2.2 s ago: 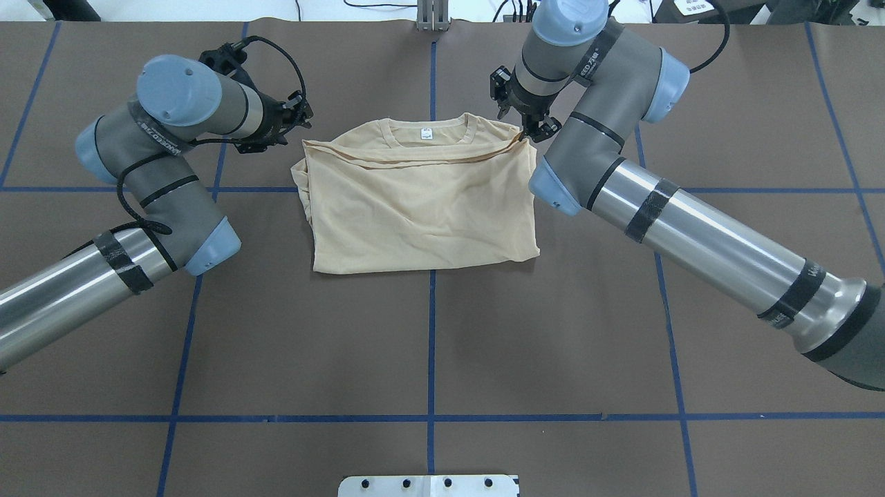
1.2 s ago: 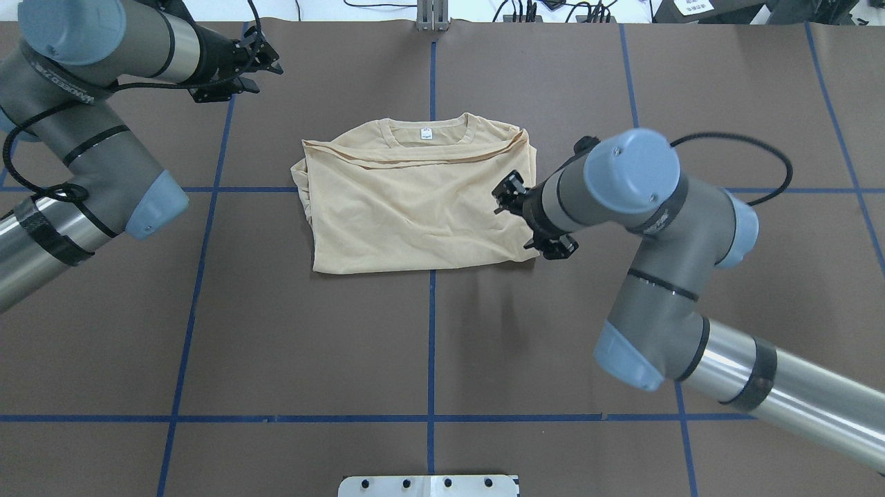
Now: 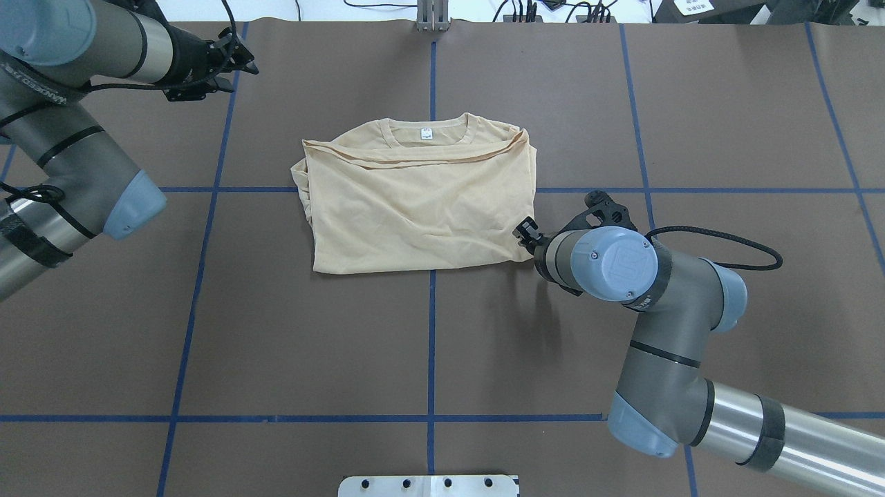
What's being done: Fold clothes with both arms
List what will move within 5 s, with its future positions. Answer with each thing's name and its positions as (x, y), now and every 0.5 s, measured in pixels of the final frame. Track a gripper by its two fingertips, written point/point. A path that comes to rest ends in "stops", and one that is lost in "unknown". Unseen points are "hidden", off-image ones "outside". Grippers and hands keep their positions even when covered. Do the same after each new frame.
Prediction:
cream T-shirt: (420, 196) (420, 196) (423, 200) (466, 276) (489, 319) (489, 323) stops
robot's left gripper: (232, 86)/(255, 69) (230, 90)/(253, 74) (231, 92)/(253, 77) (233, 91)/(256, 76) (249, 98)/(272, 84) (284, 162)/(318, 140) (322, 279)/(359, 265) (332, 306)/(362, 297) (336, 307)/(360, 300) (339, 310)/(358, 304) (350, 305)/(350, 305)
robot's right gripper: (524, 242)/(548, 267) (532, 244)/(542, 255) (548, 239)/(549, 240) (554, 362)/(555, 363) (553, 467)/(558, 470) (536, 412)/(583, 447) (543, 289)/(591, 333) (542, 266)/(586, 309) (545, 261)/(589, 304) (552, 254)/(595, 297) (554, 254)/(597, 297)

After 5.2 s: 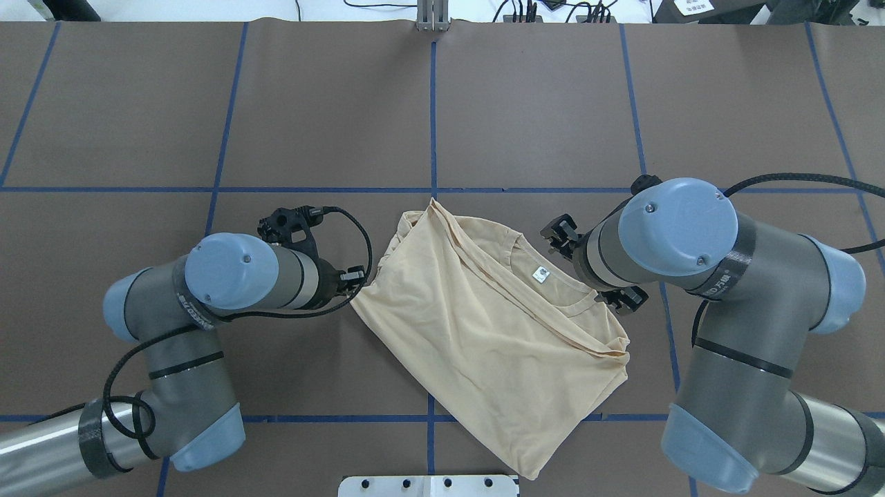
cream T-shirt: (491, 327) (450, 288) (423, 262) stops
robot's left gripper: (348, 290)/(348, 290) (342, 198)/(342, 198) (338, 140)/(339, 140) (318, 143)/(343, 138) (297, 165)/(318, 162) (233, 214)/(263, 213) (218, 221)/(252, 219) stops
robot's right gripper: (555, 251)/(598, 295) (560, 243)/(602, 287) (558, 237)/(600, 281) (523, 233)/(566, 277) (480, 287)/(535, 307) (477, 332)/(527, 317) (460, 331)/(480, 320) (462, 344)/(479, 333) (468, 350)/(484, 339) (474, 353)/(485, 346) (491, 350)/(492, 350)

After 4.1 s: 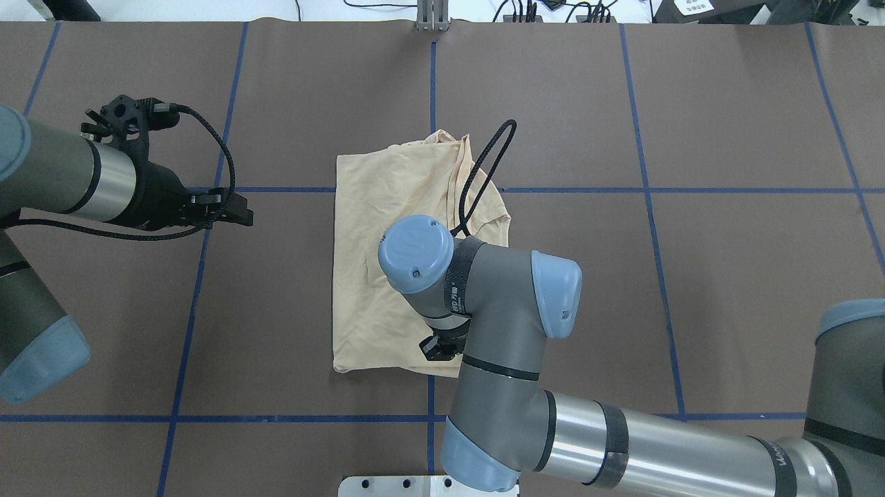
cream T-shirt: (420, 258) (420, 258) (426, 265) (431, 272) stops
robot's left gripper: (213, 221)/(250, 219) (214, 221)/(251, 218) (215, 221)/(252, 217) (217, 218)/(254, 213) (218, 216)/(256, 209) (219, 215)/(257, 209) (219, 214)/(257, 208) (217, 207)/(256, 199) (217, 200)/(257, 192) stops
robot's right gripper: (468, 352)/(485, 340) (476, 353)/(484, 347) (500, 352)/(500, 352) (521, 377)/(521, 377) (511, 355)/(531, 349) (488, 336)/(529, 349) (483, 326)/(513, 358) (488, 326)/(507, 363) (494, 327)/(508, 365) (498, 341)/(511, 379) (501, 354)/(513, 387)

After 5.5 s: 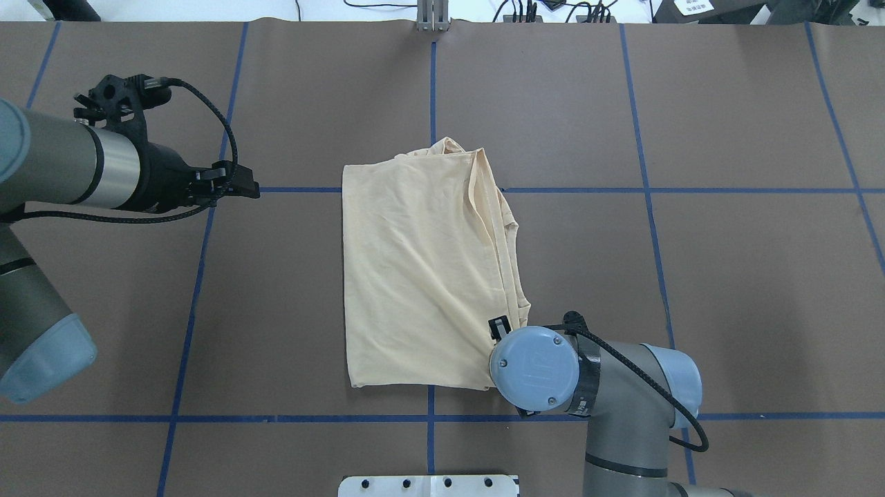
robot's right gripper: (503, 350)/(514, 381) (502, 344)/(513, 376) (500, 351)/(513, 387) (503, 362)/(509, 376) (506, 359)/(506, 359) (506, 354)/(506, 355) (503, 347)/(509, 365) (497, 335)/(516, 388) (498, 343)/(516, 390) (501, 351)/(511, 377) (504, 357)/(506, 363)

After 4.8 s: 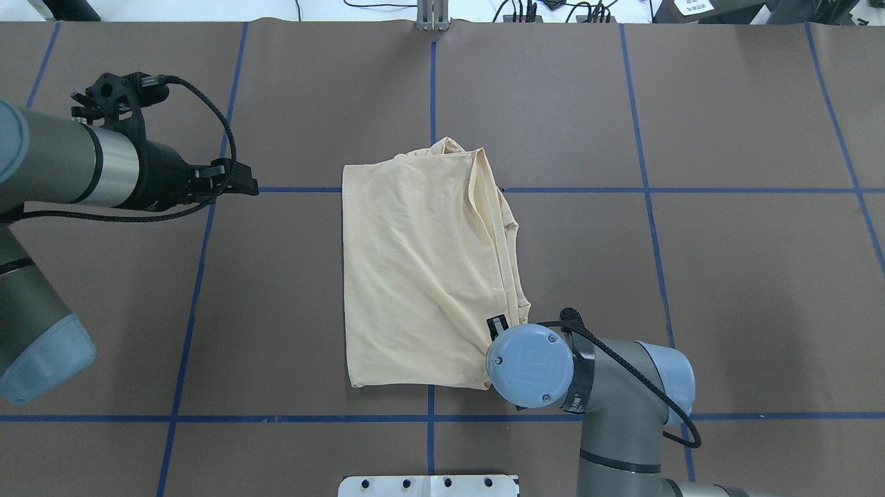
robot's left gripper: (215, 196)/(255, 188) (215, 196)/(254, 188) (222, 205)/(261, 190) (253, 233)/(292, 208) (267, 245)/(309, 217) (267, 246)/(309, 216) (266, 245)/(308, 216) (265, 245)/(308, 216) (264, 245)/(307, 217) (267, 249)/(309, 220) (297, 291)/(336, 258)
robot's right gripper: (503, 353)/(509, 369) (502, 357)/(503, 358) (505, 356)/(506, 357) (511, 370)/(511, 372) (512, 381)/(513, 383) (509, 356)/(521, 385) (503, 359)/(519, 400) (503, 363)/(517, 399) (507, 373)/(509, 377) (504, 366)/(505, 369) (504, 367)/(505, 370)

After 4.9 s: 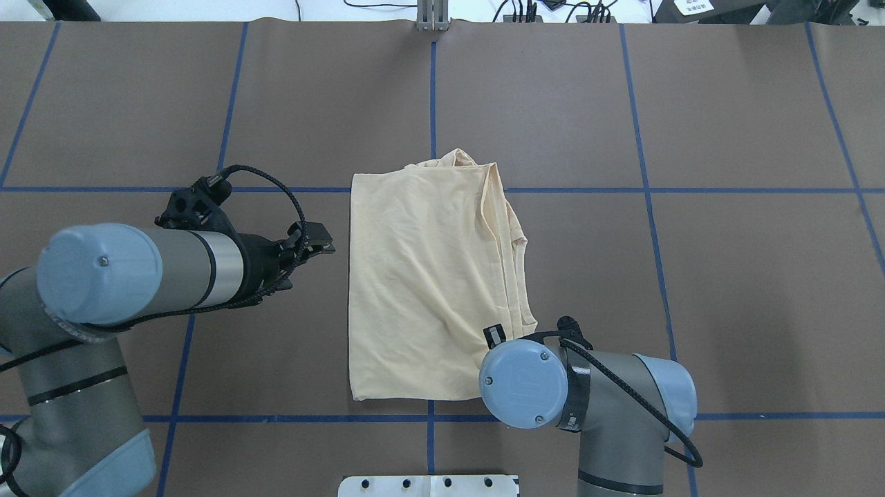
cream T-shirt: (437, 284) (437, 284) (437, 284) (437, 284) (436, 271) (435, 257) (434, 244) (433, 233) (431, 222) (430, 214) (430, 211)
robot's left gripper: (291, 281)/(330, 249) (326, 361)/(363, 327) (337, 394)/(371, 363) (349, 396)/(376, 371) (364, 384)/(365, 384) (371, 357)/(372, 356) (353, 271)/(354, 269) (355, 216)/(356, 215) (345, 174)/(346, 173) (351, 160)/(351, 159) (353, 160)/(353, 159)
robot's right gripper: (504, 367)/(505, 370) (503, 369)/(504, 372) (504, 368)/(505, 371) (504, 366)/(505, 369) (503, 365)/(504, 367) (503, 345)/(504, 348) (516, 287)/(516, 290) (504, 229)/(505, 232) (492, 183)/(492, 186) (484, 168)/(484, 171) (483, 165)/(484, 167)

